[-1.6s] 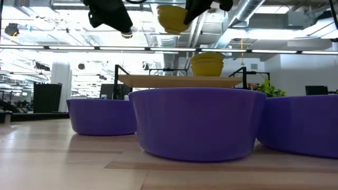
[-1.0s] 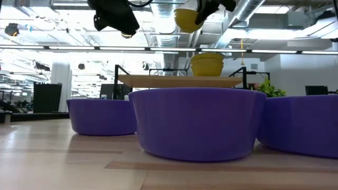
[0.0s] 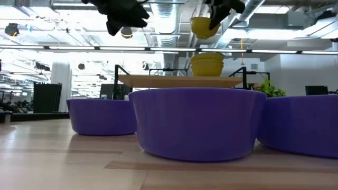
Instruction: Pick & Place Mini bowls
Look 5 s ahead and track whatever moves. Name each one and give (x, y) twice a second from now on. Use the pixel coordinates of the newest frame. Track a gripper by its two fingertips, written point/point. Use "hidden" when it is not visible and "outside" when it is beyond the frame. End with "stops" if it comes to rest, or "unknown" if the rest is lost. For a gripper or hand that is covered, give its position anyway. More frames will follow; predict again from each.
yellow mini bowl: (205, 28) (206, 42) (207, 53) (206, 56) stops
robot's left gripper: (144, 19)/(144, 10) (139, 19)/(138, 9) (139, 19)/(138, 10) (139, 19)/(138, 10) (139, 19)/(138, 10) (139, 19)/(138, 10) (139, 19)/(138, 10) (139, 19)/(138, 10) (139, 19)/(138, 10) (139, 19)/(138, 10) (137, 24)/(136, 15)
robot's right gripper: (209, 29)/(209, 29) (212, 44)/(212, 44) (212, 52)/(212, 52) (212, 56)/(212, 56) (212, 57)/(212, 57) (212, 57)/(211, 57) (212, 56)/(210, 56) (212, 55)/(210, 55) (211, 50)/(209, 50) (213, 51)/(210, 50) (214, 48)/(210, 47)

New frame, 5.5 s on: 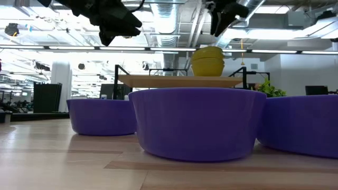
robot's right gripper: (216, 37)/(212, 36) (217, 45)/(215, 44) (217, 49)/(215, 48) (216, 49)/(215, 49) (217, 50)/(215, 49) (215, 42)/(213, 41) (219, 23)/(216, 22) outside outside outside/(247, 4) (254, 25)/(247, 29)

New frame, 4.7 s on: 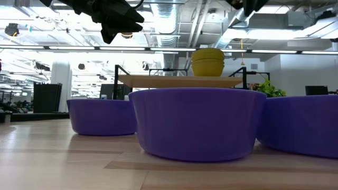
robot's right gripper: (255, 11)/(247, 16) (251, 33)/(244, 36) (250, 42)/(243, 46) (260, 33)/(250, 37) (269, 31)/(255, 34) (271, 62)/(257, 62) (256, 90)/(243, 89) (260, 91)/(246, 90) (258, 93)/(244, 92) (257, 107)/(244, 105) (254, 114)/(241, 111)

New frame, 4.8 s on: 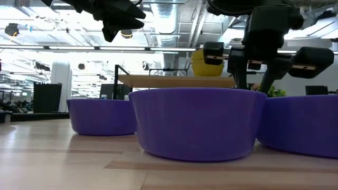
purple mini bowl: hidden hidden hidden hidden (178, 41) (169, 23) (163, 12) (161, 13) (163, 13) (156, 31) (156, 37)
robot's left gripper: (142, 20)/(141, 10) (143, 17)/(142, 8) (143, 18)/(142, 8) (144, 23)/(144, 15) (132, 25)/(132, 17) (121, 20)/(120, 13) (117, 28)/(115, 19) (113, 14)/(109, 5) stops
robot's right gripper: (257, 107)/(243, 104) (250, 122)/(237, 120) (238, 121)/(237, 121) (217, 84)/(217, 84) (201, 40)/(201, 40) (182, 16)/(182, 16) (166, 11)/(166, 11) (164, 21)/(164, 21) (166, 12)/(166, 12) (159, 32)/(159, 32) (163, 39)/(163, 39)

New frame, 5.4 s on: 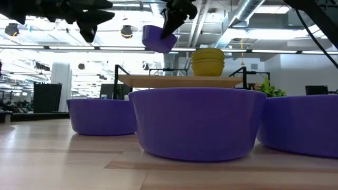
purple mini bowl: (159, 39) (152, 30) (149, 20) (163, 24) (168, 23) (177, 26) (173, 30) (172, 43) (169, 44) (165, 48) (157, 50)
robot's left gripper: (114, 12)/(110, 3) (114, 7)/outside (115, 6)/outside outside (135, 5)/outside (144, 22)/(141, 19) (144, 25)/(141, 21) (144, 35)/(140, 32) (143, 35)/(138, 32) (140, 34)/(134, 31) (139, 34)/(133, 30)
robot's right gripper: (162, 38)/(162, 38) (156, 29)/(156, 29) (152, 15)/(152, 15) (169, 18)/(169, 18) (174, 14)/(174, 14) (186, 19)/(186, 19) (189, 25)/(189, 25) (190, 32)/(190, 32) (186, 28)/(186, 28) (182, 38)/(182, 38) (174, 36)/(174, 36)

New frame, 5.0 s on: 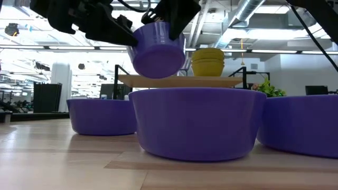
purple mini bowl: (157, 50) (151, 50) (148, 53) (142, 63) (140, 65) (140, 64) (145, 56) (143, 58) (149, 46) (156, 34) (163, 23)
robot's left gripper: (139, 34)/(133, 30) (132, 32)/(132, 32) (137, 35)/(137, 35) (136, 47)/(136, 47) (135, 48)/(135, 48) (136, 48)/(136, 48) (141, 39)/(141, 39) (140, 41)/(140, 41) (141, 41)/(141, 41) (152, 32)/(152, 32) (166, 13)/(166, 13)
robot's right gripper: (174, 36)/(174, 36) (171, 35)/(171, 35) (161, 35)/(157, 38) (164, 6)/(159, 18) (180, 13)/(178, 22) (185, 8)/(180, 20) (176, 5)/(173, 17) outside/(189, 7) (194, 0)/(191, 9) outside/(210, 10) outside/(235, 3)

